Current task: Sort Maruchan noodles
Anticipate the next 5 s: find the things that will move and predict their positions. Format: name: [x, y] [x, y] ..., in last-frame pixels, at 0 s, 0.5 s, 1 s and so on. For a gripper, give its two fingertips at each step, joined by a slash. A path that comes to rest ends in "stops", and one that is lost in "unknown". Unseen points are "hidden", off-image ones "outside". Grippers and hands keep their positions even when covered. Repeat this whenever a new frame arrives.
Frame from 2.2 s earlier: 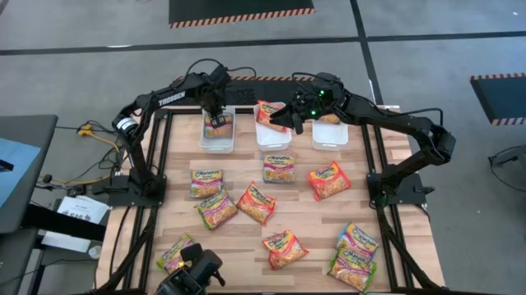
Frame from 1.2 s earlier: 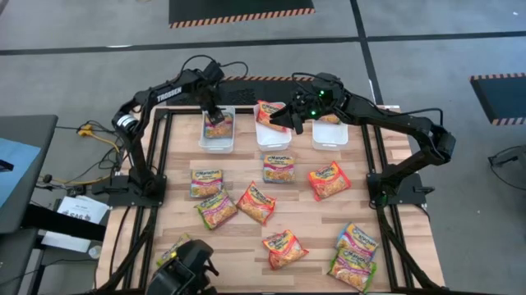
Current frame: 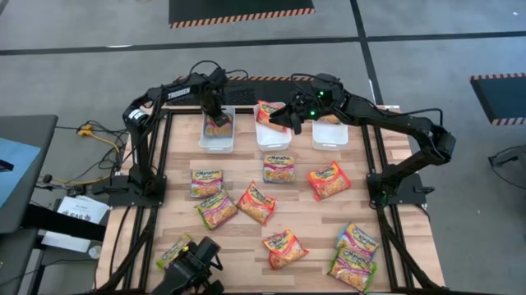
blue Maruchan noodle packet: [219, 125] [219, 124] [219, 122] [219, 118] [220, 117] [224, 122] [224, 122] [224, 122] [224, 122] [225, 118] [227, 111]
clear plastic bin: [217, 129] [217, 129] [218, 129] [220, 127] [222, 126] [223, 126] [223, 126] [223, 126] [223, 126] [224, 124] [225, 120]
robot's left gripper: [217, 122]/[217, 123] [215, 122]/[215, 122] [220, 112]/[220, 112] [222, 105]/[222, 105] [225, 106]/[225, 106] [224, 106]/[227, 109] [223, 126]/[225, 129] [224, 132]/[226, 135] [223, 137]/[225, 140] [224, 131]/[226, 134] [227, 123]/[227, 123]

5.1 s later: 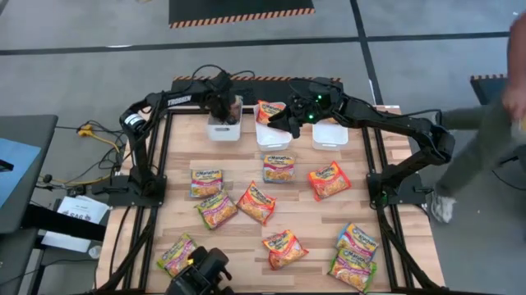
orange Maruchan noodle packet: [284, 249] [284, 249] [284, 249] [284, 249] [284, 249] [284, 249] [284, 249] [284, 249] [284, 249] [284, 245] [293, 238]
robot's left gripper: [227, 118]/[227, 118] [227, 119]/[227, 119] [226, 114]/[226, 114] [223, 123]/[223, 123] [222, 146]/[222, 146] [215, 171]/[215, 171] [224, 187]/[224, 187] stops
robot's right gripper: [267, 125]/[268, 119] [267, 125]/[269, 120] [267, 126]/[268, 120] [267, 138]/[268, 132] [271, 161]/[271, 154] [289, 199]/[287, 190] [298, 226]/[293, 215] [286, 236]/[281, 225] [284, 245]/[280, 234] [287, 239]/[285, 233] [292, 230]/[292, 229]

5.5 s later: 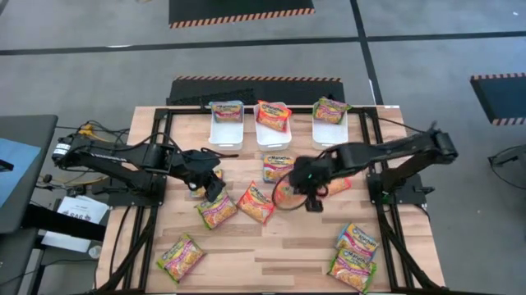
orange Maruchan noodle packet: [294, 191] [279, 136] [270, 113] [270, 112] [272, 116] [273, 117] [272, 117] [272, 118] [273, 121] [273, 125] [274, 127]
robot's left gripper: [226, 183]/[226, 183] [227, 175]/[227, 175] [229, 142]/[229, 142] [224, 124]/[224, 124] [223, 120]/[223, 120] [222, 120]/[222, 120] [222, 120]/[222, 120] [222, 120]/[222, 120] [223, 123]/[223, 123] [221, 122]/[222, 123] [215, 128]/[219, 132]
robot's right gripper: [294, 194]/[294, 194] [282, 137]/[282, 137] [271, 112]/[271, 112] [269, 112]/[269, 111] [274, 113]/[274, 112] [271, 115]/[271, 115] [270, 115]/[270, 113] [273, 118]/[273, 114] [273, 117]/[275, 107] [275, 102]/[277, 91] [280, 94]/[284, 84]

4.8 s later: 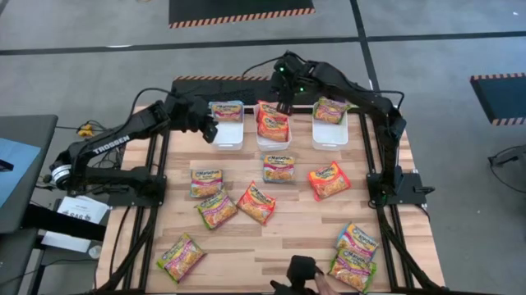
green Maruchan noodle packet: [216, 209] [216, 209] [216, 209] [216, 209] [216, 209] [219, 210] [227, 213] [235, 216] [240, 209] [241, 193] [241, 181]
robot's left gripper: [214, 119]/[218, 122] [214, 153]/[217, 157] [213, 173]/[216, 176] [213, 185]/[217, 188] [213, 192]/[216, 196] [214, 202]/[218, 206] [223, 212]/[223, 212] [236, 212]/[236, 212] [237, 199]/[237, 199] [239, 182]/[239, 182] [239, 170]/[239, 170]
robot's right gripper: [279, 98]/[282, 87] [282, 96]/[287, 85] [281, 114]/[284, 102] [281, 132]/[282, 119] [280, 134]/[282, 122] [280, 134]/[282, 122] [280, 134]/[282, 121] [286, 138]/[288, 126] [286, 149]/[289, 137] [286, 169]/[290, 158] [294, 185]/[300, 174]

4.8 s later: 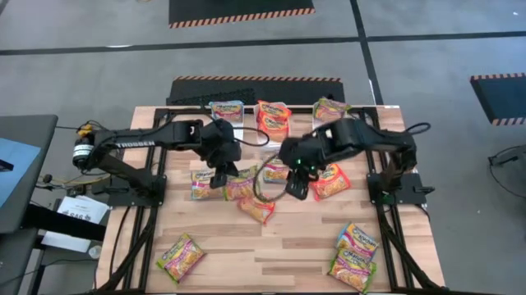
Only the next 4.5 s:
green Maruchan noodle packet: [241, 184] [242, 178] [247, 174] [250, 171] [252, 167] [256, 162] [257, 160] [258, 162] [277, 154] [314, 118]
robot's left gripper: [238, 174]/[238, 174] [239, 168]/[239, 168] [242, 166]/[242, 166] [245, 162]/[245, 162] [247, 156]/[247, 156] [250, 153]/[250, 153] [253, 148]/[253, 148] [253, 147]/[254, 152] [250, 139]/[250, 147] [248, 122]/[250, 130]
robot's right gripper: [288, 181]/[293, 168] [313, 185]/[321, 177] [297, 175]/[302, 169] [280, 161]/[281, 155] [272, 155]/[273, 146] [262, 153]/[264, 145] [261, 152]/[263, 148] [260, 155]/[261, 155] [278, 152]/[279, 151] [318, 115]/[319, 114]

